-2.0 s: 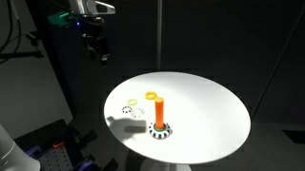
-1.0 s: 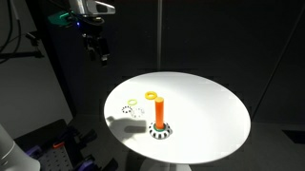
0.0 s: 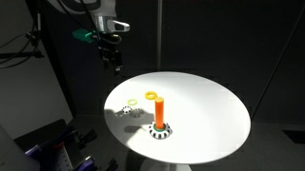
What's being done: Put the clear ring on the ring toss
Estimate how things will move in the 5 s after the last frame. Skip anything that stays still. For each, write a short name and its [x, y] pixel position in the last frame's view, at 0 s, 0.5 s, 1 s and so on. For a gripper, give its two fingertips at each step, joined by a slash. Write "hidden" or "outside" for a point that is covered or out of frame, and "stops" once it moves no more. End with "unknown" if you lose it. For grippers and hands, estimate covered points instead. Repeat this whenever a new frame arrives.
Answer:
gripper: [117, 76]/[107, 70] [125, 81]/[115, 75] [126, 81]/[116, 75] [130, 85]/[120, 80] [135, 93]/[125, 87] [139, 102]/[129, 95] [139, 110]/[129, 103] [140, 112]/[130, 105] [141, 112]/[132, 105] [143, 112]/[133, 106] [143, 113]/[134, 107]

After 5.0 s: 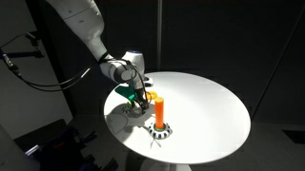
clear ring with beads: [136, 112] [137, 112] [138, 108] [140, 100] [141, 93] [144, 88] [149, 88] [153, 92] [156, 97] [158, 101] [157, 107]
gripper: [143, 113]/[134, 107] [144, 114]/[135, 108] [146, 109]/[137, 103] [147, 102]/[138, 97] [148, 95]/[139, 89] [152, 90]/[143, 84] [158, 90]/[149, 83] [164, 95]/[154, 87] [166, 100]/[156, 92] [167, 104]/[157, 96] [166, 108]/[156, 99]

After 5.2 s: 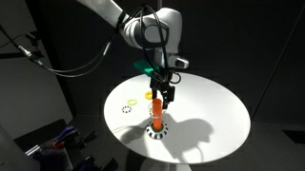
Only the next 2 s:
clear ring with beads: [157, 111] [157, 125] stops
gripper: [165, 108]/[155, 99] [162, 105]/[152, 96] [158, 96]/[148, 88] [152, 88]/[142, 81] [140, 81]/[130, 75]

